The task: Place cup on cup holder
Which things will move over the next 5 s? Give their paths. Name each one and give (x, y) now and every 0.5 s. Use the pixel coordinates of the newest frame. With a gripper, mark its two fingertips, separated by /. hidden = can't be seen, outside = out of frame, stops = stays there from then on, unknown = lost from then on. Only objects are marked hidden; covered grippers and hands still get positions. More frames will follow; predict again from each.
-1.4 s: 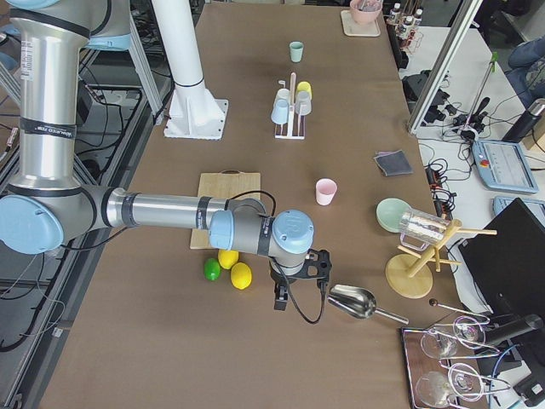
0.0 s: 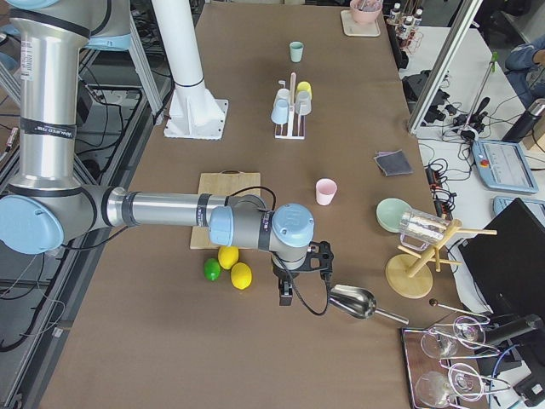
robot's left gripper: outside outside outside/(329, 3) (324, 5)/(325, 13) (319, 20)/(319, 29) (321, 27)/(320, 36) (321, 31)/(319, 40) (317, 36)/(314, 45) (313, 41)/(311, 50) (308, 45)/(308, 54) (306, 47)/(306, 56)
robot's right gripper: (286, 266)/(287, 297) (294, 250)/(300, 279) (300, 225)/(312, 250) (307, 202)/(321, 222) (311, 187)/(328, 202) (321, 177)/(341, 189) (322, 172)/(344, 180) (322, 169)/(344, 174) (317, 169)/(339, 173) (317, 173)/(339, 177) (318, 179)/(340, 182)

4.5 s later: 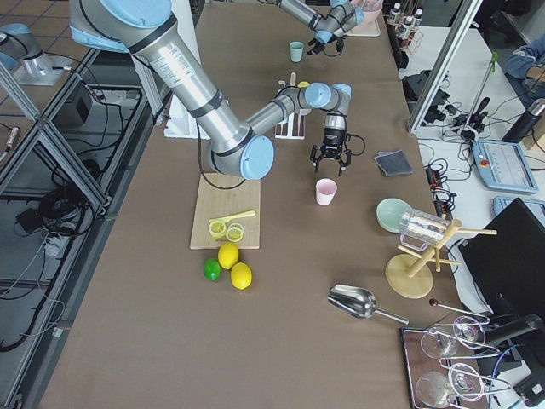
robot's left gripper: (309, 45)/(308, 54) (306, 47)/(306, 56) (304, 48)/(304, 58) (303, 48)/(303, 58) (303, 49)/(302, 58) (302, 48)/(301, 58) (299, 47)/(298, 57) (297, 49)/(296, 58) stops
robot's right gripper: (317, 173)/(339, 177) (318, 179)/(340, 181) (315, 183)/(338, 185) (316, 189)/(338, 190) (315, 193)/(337, 194) (314, 195)/(336, 196) (313, 198)/(335, 199) (314, 198)/(336, 200) stops

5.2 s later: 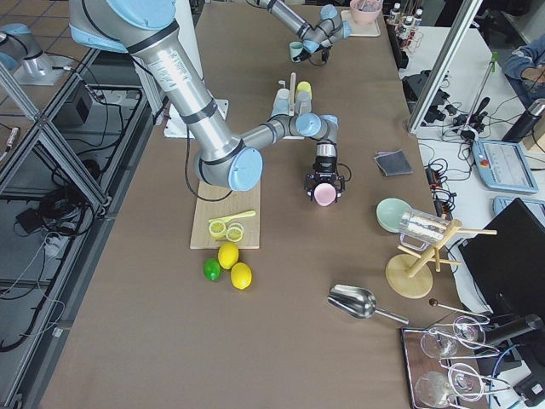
pink cup: (325, 194) (325, 195) (324, 195) (323, 196) (327, 195) (332, 191) (338, 185) (340, 183) (340, 183) (340, 182) (335, 176)
mint green cup: (296, 52) (296, 52) (296, 52) (295, 51) (293, 44) (299, 35) (306, 26) (316, 25) (327, 30) (338, 34) (332, 34)
robot's left gripper: (295, 50)/(294, 59) (295, 51)/(294, 60) (294, 52)/(293, 60) (293, 53)/(292, 59) (292, 47)/(291, 54) (293, 35)/(291, 42) (304, 27)/(301, 33) (318, 22)/(312, 28) (335, 28)/(326, 34) (342, 38)/(332, 43) (343, 42)/(332, 47)
robot's right gripper: (312, 202)/(335, 203) (312, 203)/(335, 204) (312, 204)/(335, 205) (314, 206)/(332, 206) (318, 205)/(335, 205) (323, 203)/(340, 203) (330, 193)/(347, 195) (335, 188)/(353, 192) (338, 184)/(355, 190) (333, 179)/(350, 184) (328, 171)/(343, 178)

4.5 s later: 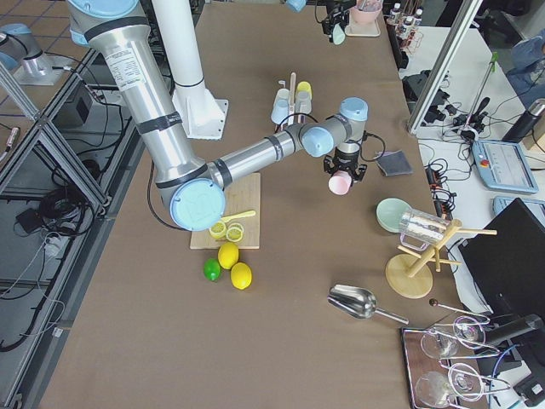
pink cup: (340, 182) (336, 177) (331, 171) (332, 167) hidden hidden hidden hidden hidden hidden hidden
mint green cup: (338, 34) (332, 34) (327, 34) (312, 39) (298, 46) (286, 54) (274, 61) (270, 63) (274, 63) (278, 66) (283, 70)
robot's left gripper: (342, 38)/(332, 43) (343, 43)/(332, 47) (341, 33)/(330, 37) (324, 43)/(313, 47) (307, 43)/(296, 48) (280, 58)/(269, 62) (279, 62)/(268, 66) (282, 62)/(271, 66) (288, 62)/(278, 67) (294, 67)/(284, 73) (296, 69)/(286, 76)
robot's right gripper: (333, 180)/(351, 184) (328, 172)/(344, 179) (325, 165)/(340, 173) (325, 160)/(341, 167) (330, 154)/(347, 160) (335, 124)/(352, 130) (331, 99)/(347, 105) (319, 82)/(334, 90) (318, 80)/(333, 87) (315, 79)/(331, 84) (307, 83)/(323, 85)

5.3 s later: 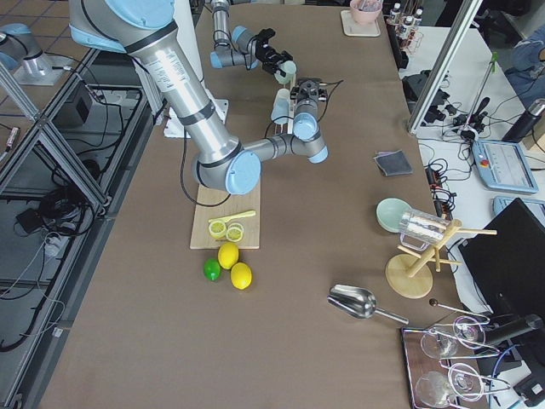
mint green cup: (285, 72) (286, 74) (286, 77) (284, 81) (283, 84) stops
robot's left gripper: (296, 70)/(287, 76) (296, 71)/(287, 78) (297, 73)/(287, 80) (297, 72)/(285, 81) (299, 66)/(287, 75) (315, 47)/(301, 56) (352, 29)/(339, 41) (358, 32)/(347, 42) (341, 28)/(334, 38) (328, 9)/(324, 21) (315, 2)/(314, 13)
robot's right gripper: (303, 84)/(318, 85) (304, 84)/(319, 85) (304, 87)/(319, 88) (303, 89)/(318, 90) (302, 90)/(317, 92) (299, 91)/(319, 93) (299, 92)/(319, 94) (308, 97)/(329, 99) (327, 100)/(347, 107) (344, 119)/(361, 133) (359, 147)/(371, 162)

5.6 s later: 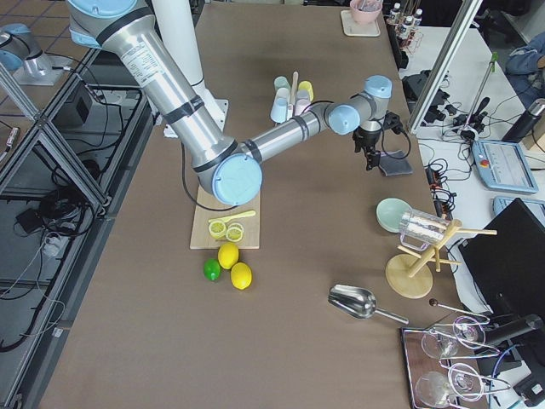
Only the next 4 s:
robot's right gripper: (358, 153)/(368, 169) (344, 193)/(349, 214) (328, 241)/(327, 267) (308, 271)/(306, 300) (302, 283)/(296, 313) (301, 264)/(292, 294) (297, 260)/(288, 290) stops

